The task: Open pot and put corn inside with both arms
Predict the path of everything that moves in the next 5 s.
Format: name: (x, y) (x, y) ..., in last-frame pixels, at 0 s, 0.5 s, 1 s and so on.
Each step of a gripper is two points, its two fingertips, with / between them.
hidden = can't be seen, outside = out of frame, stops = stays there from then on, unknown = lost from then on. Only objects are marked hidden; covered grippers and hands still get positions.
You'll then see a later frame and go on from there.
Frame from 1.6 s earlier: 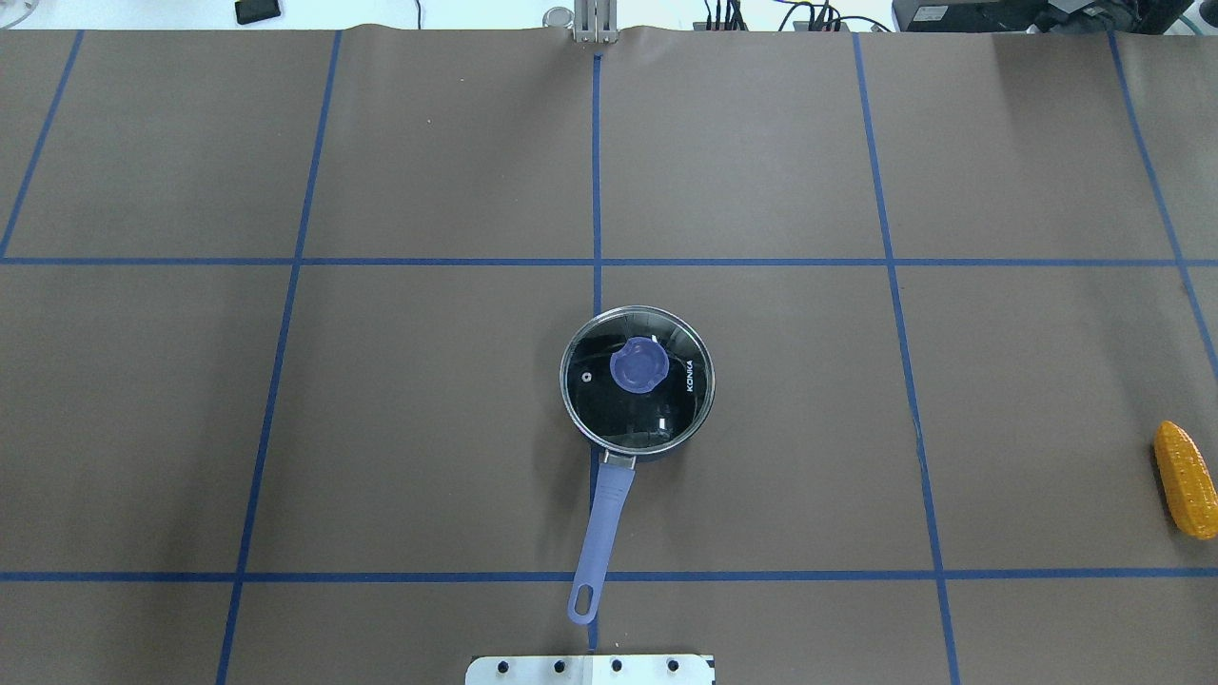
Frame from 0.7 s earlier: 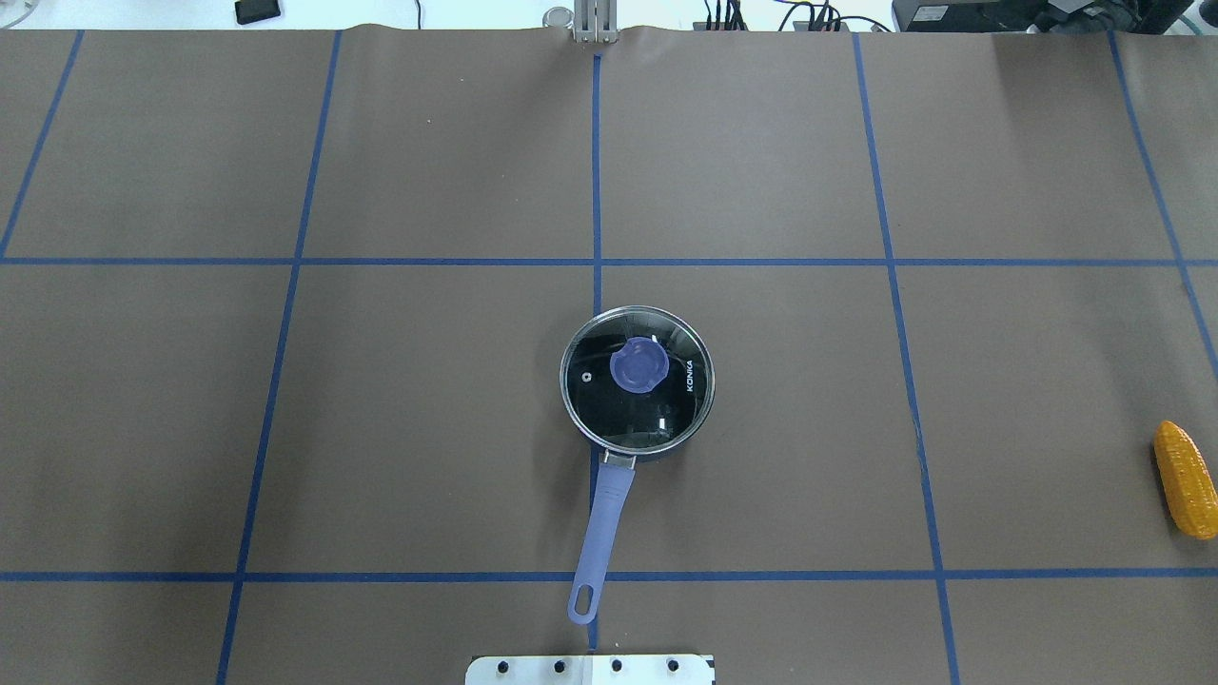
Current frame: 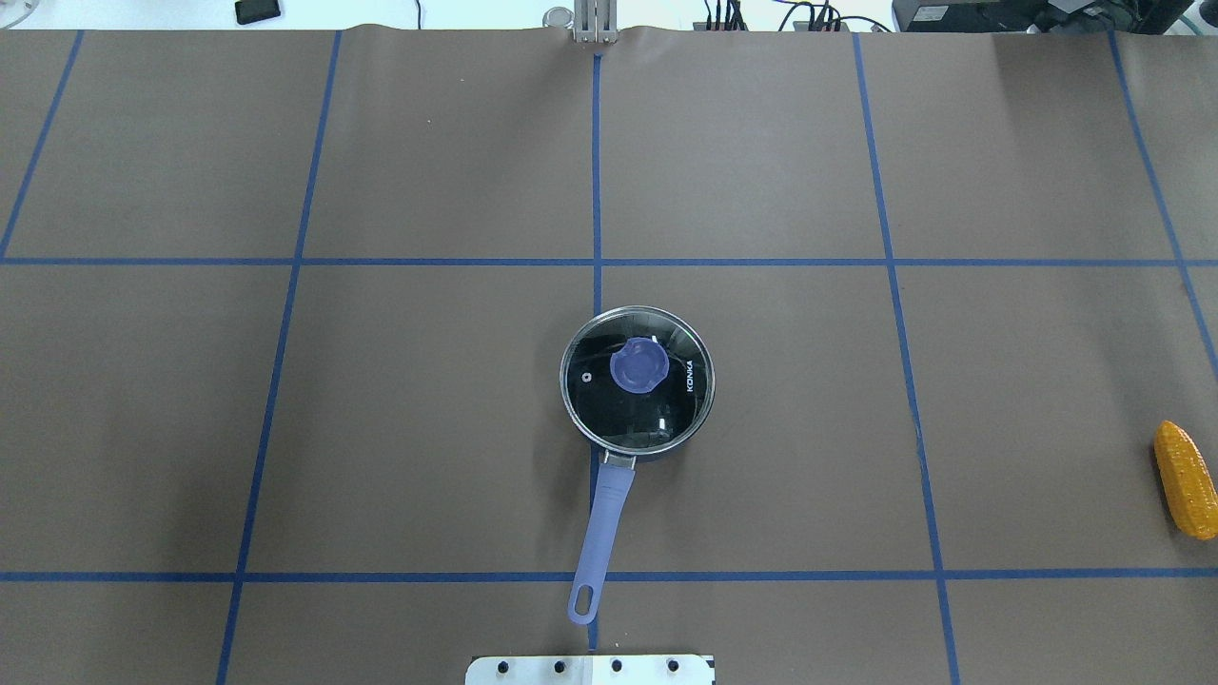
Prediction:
glass lid with blue knob: (638, 379) (638, 379) (638, 379) (638, 379) (638, 379) (638, 379) (638, 379) (638, 379) (636, 379) (630, 379) (517, 365)
robot's left gripper: outside outside (94, 182)/(159, 197) (307, 217)/(382, 230) (495, 323)/(581, 331) (591, 346)/(676, 348) (589, 351)/(671, 348) (595, 357)/(674, 353) (603, 356)/(673, 351) (614, 353)/(670, 350) (516, 342)/(573, 349)

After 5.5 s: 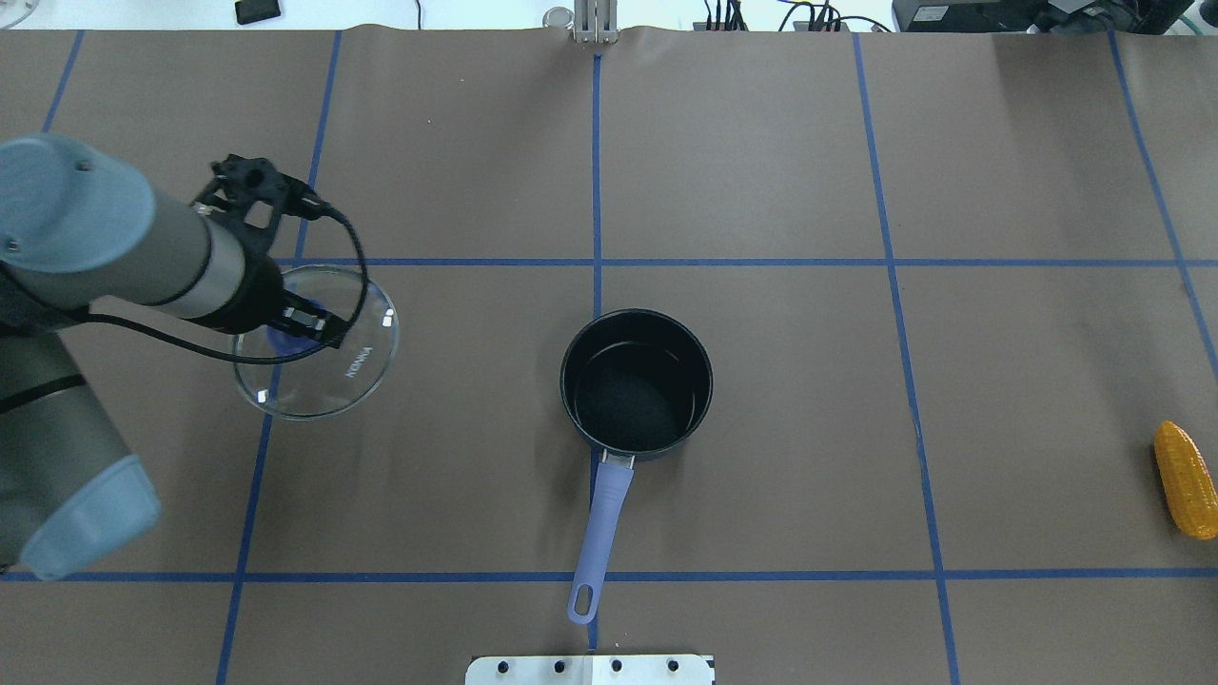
glass lid with blue knob: (316, 341) (133, 366) (96, 392) (98, 401) (107, 406) stops
robot's left gripper: (287, 310)/(338, 331) (95, 334)/(136, 364) (72, 366)/(104, 397) (76, 371)/(107, 401) (69, 366)/(109, 404) (17, 327)/(67, 365) outside outside outside outside outside
robot's right gripper: outside outside outside outside outside outside outside (1203, 264)/outside (1214, 370)/outside (1174, 416)/outside (1168, 444)/outside

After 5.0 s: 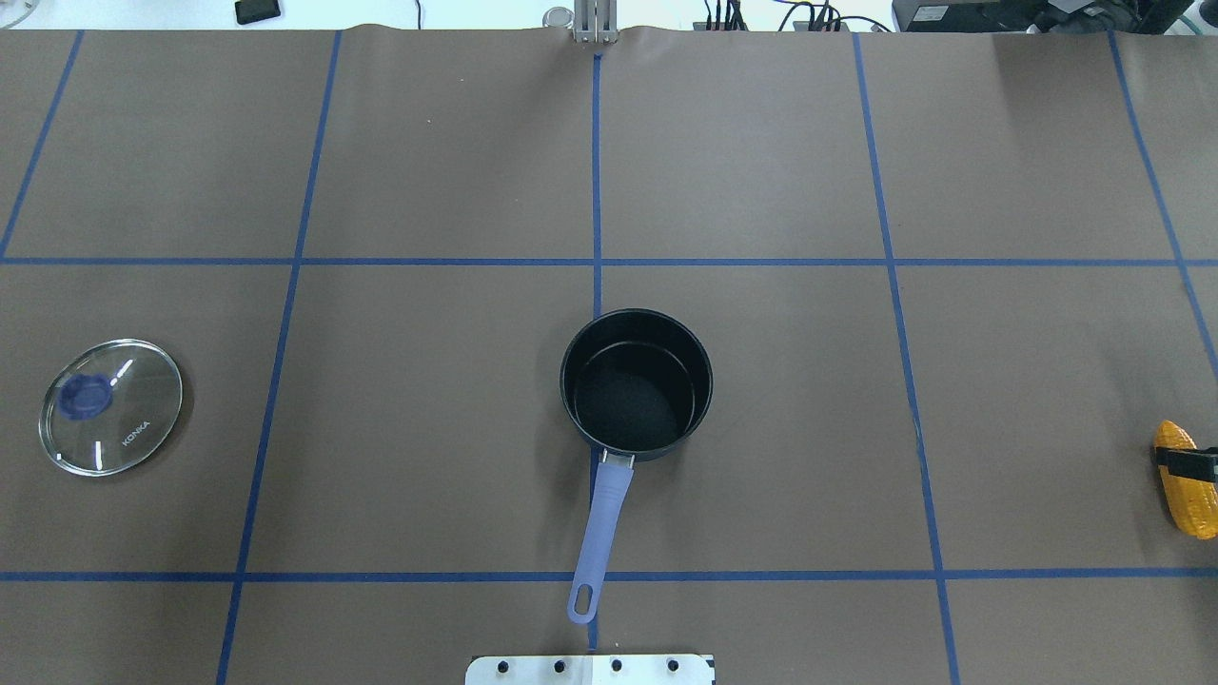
yellow corn cob: (1188, 479) (1183, 479) (1125, 451) (1007, 384) (842, 351) (689, 369) (652, 389) (639, 397) stops
robot's right gripper: (1168, 444)/outside (1166, 447)/(1195, 445) (1096, 419)/(1123, 415) (981, 343)/(1008, 343) (814, 301)/(844, 306) (667, 335)/(699, 341) (627, 351)/(678, 359) (655, 274)/(731, 289) (832, 168)/(915, 167) (1072, 172)/(1154, 154) outside

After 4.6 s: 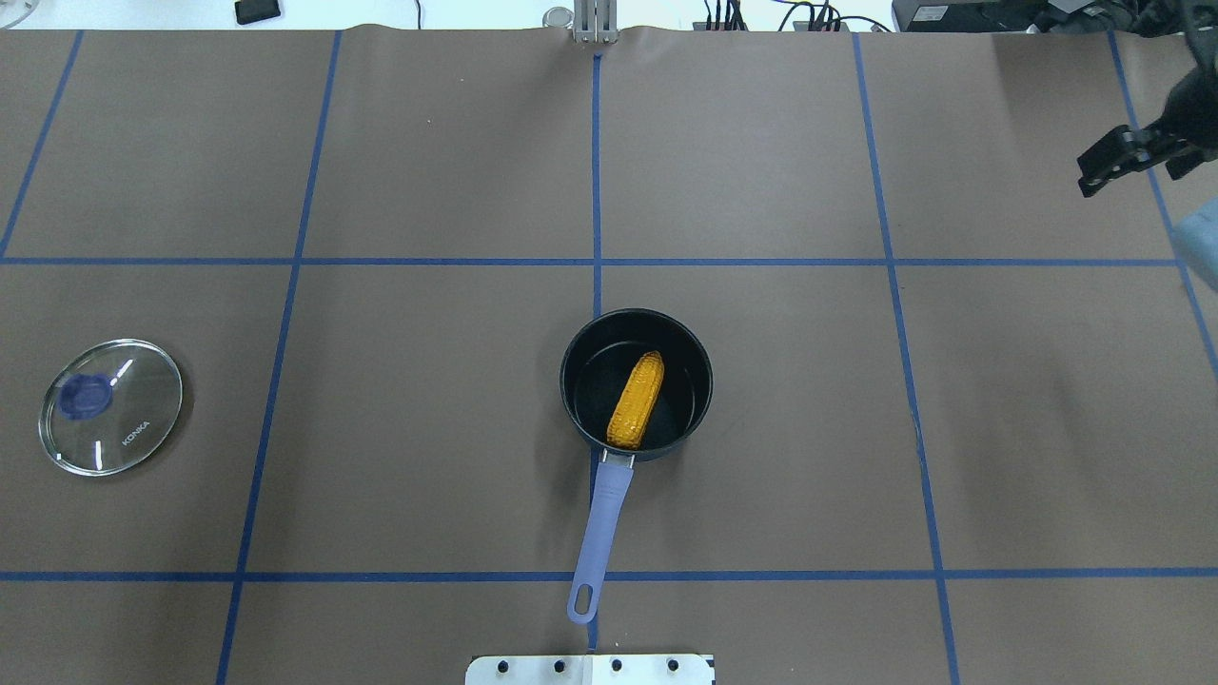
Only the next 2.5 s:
robot's right gripper: (1106, 181)/(1189, 163) outside outside outside stops

